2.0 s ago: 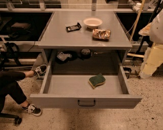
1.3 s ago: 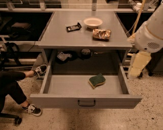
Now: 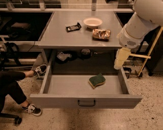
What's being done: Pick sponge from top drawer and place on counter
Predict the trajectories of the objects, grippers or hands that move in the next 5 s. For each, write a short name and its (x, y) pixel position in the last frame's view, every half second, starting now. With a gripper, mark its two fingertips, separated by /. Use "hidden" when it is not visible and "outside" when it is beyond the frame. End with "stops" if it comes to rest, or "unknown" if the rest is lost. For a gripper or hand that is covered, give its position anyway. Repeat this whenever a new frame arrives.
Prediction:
green and yellow sponge: (97, 81) (97, 81) (97, 81) (97, 81) (97, 81) (97, 81) (97, 81) (97, 80) (98, 77) (100, 69) (102, 61)
robot gripper with yellow fingers: (117, 68)/(117, 37) (115, 72)/(117, 44) (108, 78)/(110, 52) (101, 82)/(103, 59) (98, 84)/(100, 62) (94, 88)/(96, 68) (92, 90)/(93, 70) (91, 88)/(93, 71) (90, 83)/(91, 73) (92, 74)/(93, 65) (93, 65)/(94, 57)

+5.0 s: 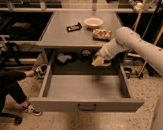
green and yellow sponge: (102, 61) (103, 59) (103, 58) (108, 58) (109, 58) (110, 57) (112, 51) (111, 40) (105, 39) (106, 39) (106, 37)
robot gripper with yellow fingers: (93, 65)/(94, 57) (94, 63)/(95, 55) (94, 63)/(95, 55) (98, 62)/(99, 54) (99, 63)/(100, 54) (100, 62)/(101, 53) (100, 57)/(101, 49) (100, 48)/(102, 40) (97, 47)/(98, 40) (98, 47)/(99, 40) (98, 45)/(99, 38)

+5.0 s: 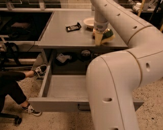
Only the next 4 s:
green and yellow sponge: (106, 37) (106, 36) (106, 34) (105, 31) (105, 30) (105, 32) (105, 39) stops
crumpled copper-colored can: (102, 33) (103, 33) (103, 33) (103, 32) (104, 31) (104, 30) stops
robot gripper with yellow fingers: (98, 45)/(99, 38) (98, 44)/(99, 37) (98, 42)/(99, 35) (97, 39)/(98, 32) (97, 37)/(98, 30) (96, 40)/(98, 27) (96, 43)/(98, 22) (109, 37)/(111, 13) (126, 31)/(129, 3)

